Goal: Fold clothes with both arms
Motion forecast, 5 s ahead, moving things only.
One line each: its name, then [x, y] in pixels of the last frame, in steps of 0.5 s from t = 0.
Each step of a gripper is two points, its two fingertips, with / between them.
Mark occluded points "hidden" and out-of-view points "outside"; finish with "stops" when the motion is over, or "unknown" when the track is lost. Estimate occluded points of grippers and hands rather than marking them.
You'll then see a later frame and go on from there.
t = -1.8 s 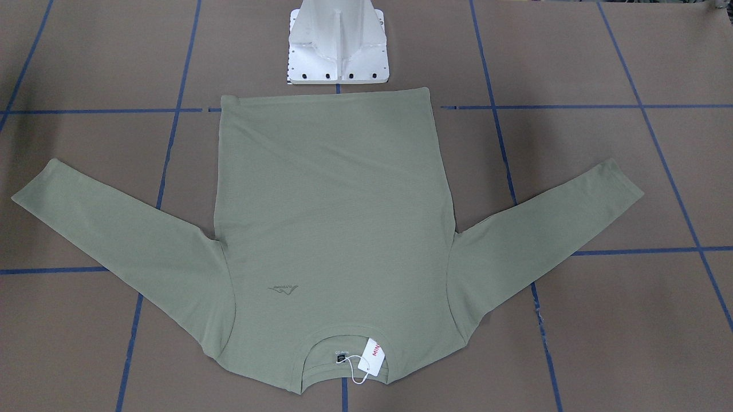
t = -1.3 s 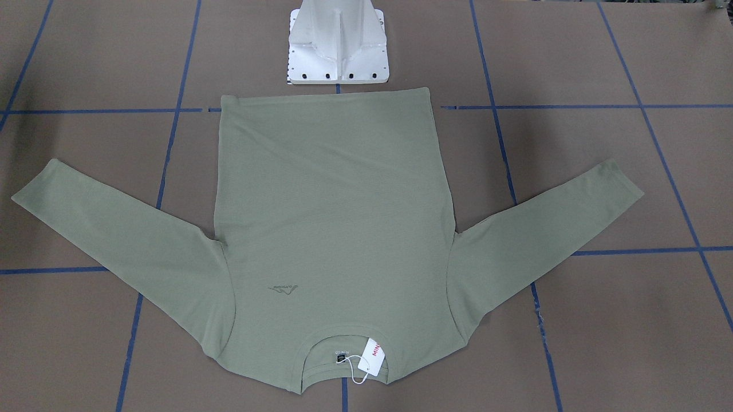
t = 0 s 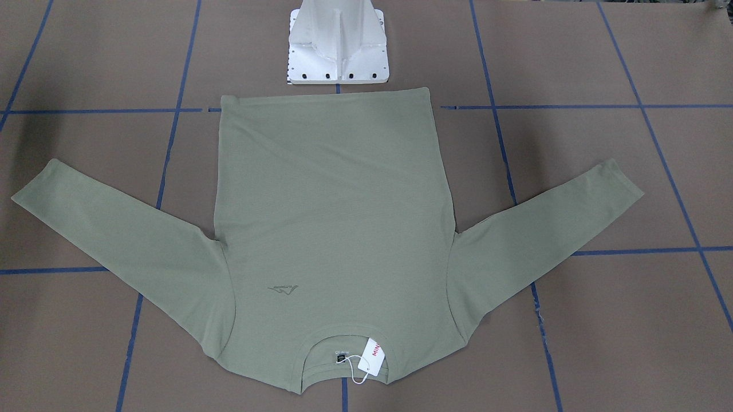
olive green long-sleeve shirt: [332, 237] [332, 237] [332, 237] [332, 237] [332, 237] [332, 237] [332, 237] [333, 237] [337, 237] [345, 239] [352, 240]
robot's right gripper: outside [22, 201]/outside [21, 198]/outside [29, 204]/[1, 205] [33, 202]/[6, 204] [34, 201]/[8, 202] [33, 201]/[11, 202] [27, 203]/[26, 203] [37, 196]/[37, 196] [72, 206]/[71, 206] [191, 228]/[190, 228]

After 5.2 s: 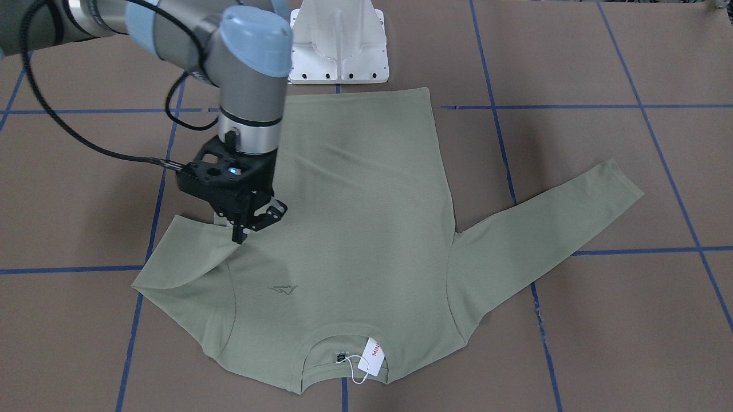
robot's left gripper: outside outside outside outside outside outside outside/[732, 186] [708, 185]/[663, 170] [660, 176]/[621, 160] [637, 174]/[601, 159] [625, 174]/[602, 163]
robot's right gripper: [236, 240]/[235, 240] [363, 254]/[362, 254] [426, 231]/[425, 231] [444, 229]/[443, 228] [476, 222]/[446, 221] [471, 235]/[418, 233] [333, 270]/[276, 272] [152, 245]/[93, 255] [76, 198]/[19, 204] [71, 194]/[14, 198] [71, 194]/[14, 198]

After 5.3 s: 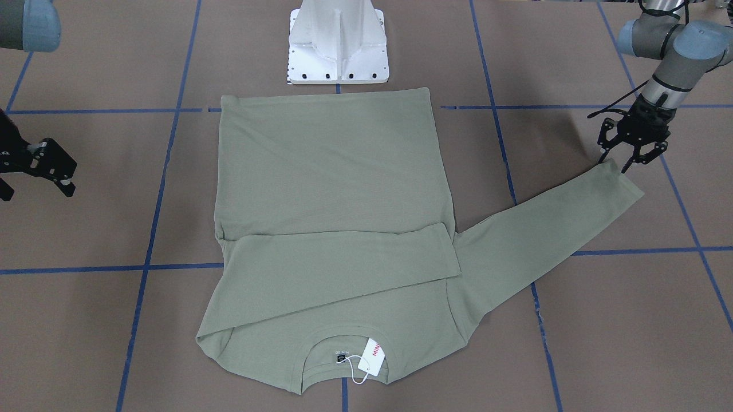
olive green long-sleeve shirt: [365, 239] [365, 239] [364, 239] [357, 240] [347, 241] [342, 241] [339, 241] stops
robot's left gripper: [621, 172]/[601, 163] [613, 169]/[609, 166] [609, 171]/[608, 171] [596, 214]/[595, 213] [526, 254]/[525, 253] [408, 252]/[407, 251] [296, 237]/[295, 236] [255, 223]/[253, 222] [261, 222]/[238, 210] [329, 230]/[286, 211] [469, 238]/[422, 217]
robot's right gripper: [71, 194]/[14, 198] [72, 194]/[15, 198] [70, 195]/[13, 199] [63, 198]/[6, 200] [61, 198]/[4, 200] [61, 199]/[4, 200] [62, 199]/[5, 201] [62, 199]/[5, 201] [65, 199]/[9, 202] [121, 221]/[65, 230] [212, 242]/[159, 252]

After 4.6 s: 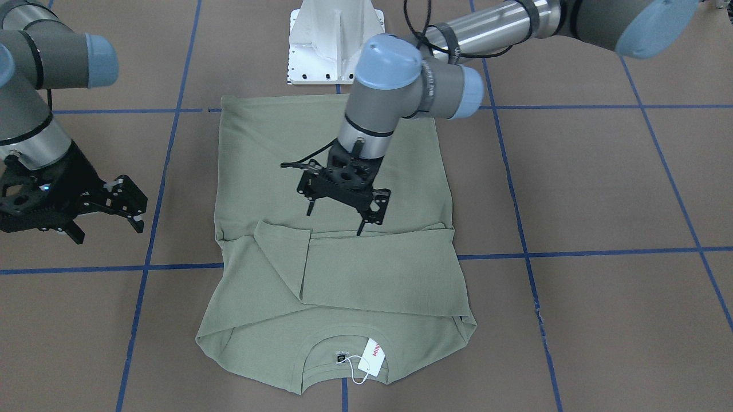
robot's left gripper: [360, 232]/[316, 214] [490, 242]/[441, 220] [532, 240]/[487, 215] [537, 239]/[493, 214] stops
robot's right gripper: [142, 230]/[87, 240] [235, 240]/[183, 249] [295, 227]/[254, 233] [311, 230]/[283, 233] [322, 237]/[298, 240] [315, 238]/[295, 240] [312, 236]/[296, 239] [303, 235]/[302, 235] [282, 248]/[281, 248] [222, 277]/[221, 277] [223, 286]/[205, 290]

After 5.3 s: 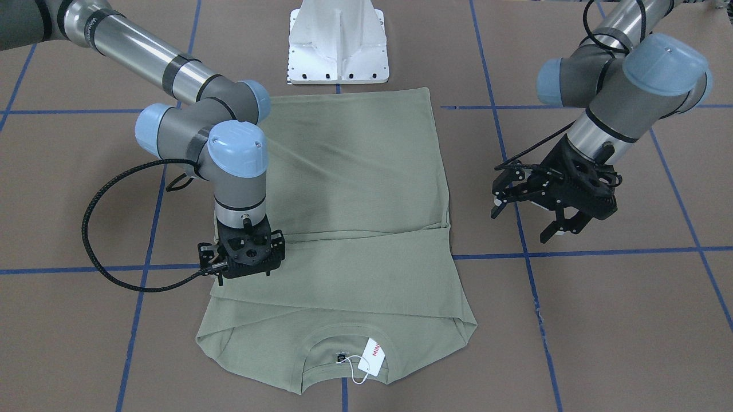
robot's left gripper: [539, 240]/[494, 217] [534, 233]/[490, 219] [514, 213]/[472, 200] [485, 166]/[447, 153] [469, 142]/[437, 133] [453, 105]/[425, 101] [441, 90]/[416, 89] [436, 91]/[413, 90] [428, 94]/[412, 93] stops
robot's right gripper: [263, 274]/[224, 282] [296, 236]/[250, 248] [261, 204]/[215, 211] [241, 170]/[199, 172] [255, 134]/[217, 135] [245, 119]/[210, 122] stops

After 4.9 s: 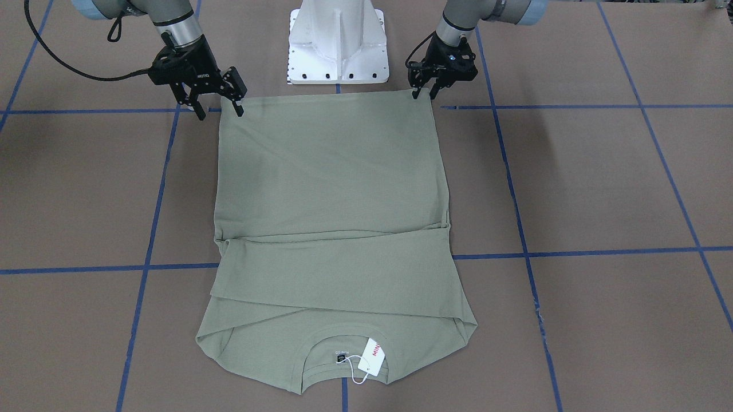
olive green long-sleeve shirt: [336, 240] [335, 240] [335, 240] [334, 240] [334, 240] [334, 240] [333, 229] [329, 200] [332, 216] [335, 231] [338, 243]
robot's left gripper: [431, 98]/[414, 98] [423, 98]/[421, 98] [417, 95]/[415, 95] [407, 87]/[406, 87] [406, 87]/[404, 86] [405, 86]/[404, 86] [404, 82]/[403, 82] [407, 22]/[406, 21] [403, 37]/[402, 37] [421, 122]/[420, 122] [458, 196]/[456, 196]
robot's right gripper: [241, 117]/[206, 120] [241, 117]/[206, 120] [248, 111]/[220, 111] [244, 107]/[220, 105] [243, 106]/[218, 104] [239, 108]/[225, 107] [231, 101]/[231, 101] [221, 45]/[220, 45] [229, 47]/[228, 47] [242, 115]/[241, 115] [224, 200]/[223, 200]

